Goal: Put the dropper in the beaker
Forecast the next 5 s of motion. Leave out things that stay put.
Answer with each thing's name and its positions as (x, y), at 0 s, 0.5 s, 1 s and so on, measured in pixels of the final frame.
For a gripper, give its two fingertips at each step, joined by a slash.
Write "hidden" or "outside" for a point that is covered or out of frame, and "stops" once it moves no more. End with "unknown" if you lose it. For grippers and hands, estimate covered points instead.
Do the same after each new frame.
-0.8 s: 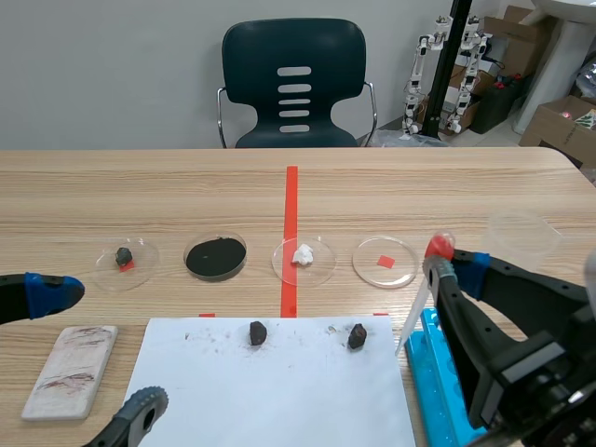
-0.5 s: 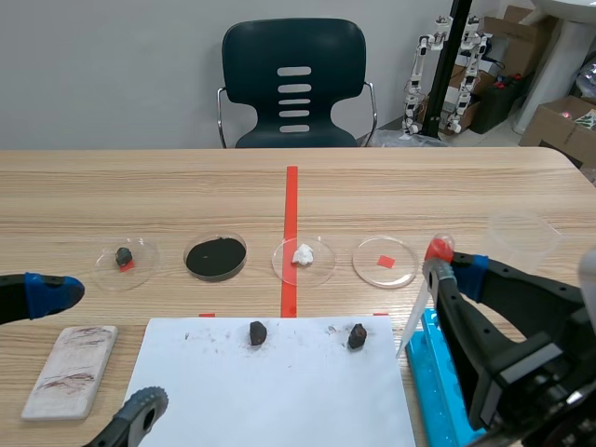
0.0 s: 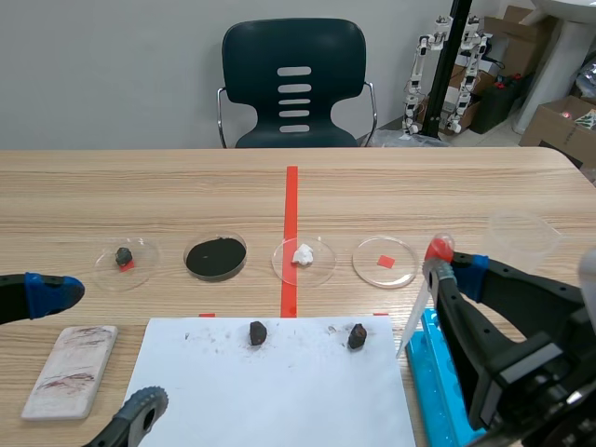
clear plastic dropper with red tape: (426, 288) (447, 248) (519, 192) (557, 147) (538, 180) (524, 212) (531, 228) (537, 230) stops
robot's right gripper: (439, 270)/(442, 268) (464, 225)/(467, 223) (541, 150)/(544, 149) (579, 126)/(582, 126) (553, 168)/(555, 168) (534, 195)/(537, 195) (513, 208)/(553, 208) (499, 227)/(589, 225) (503, 227)/(594, 224) stops

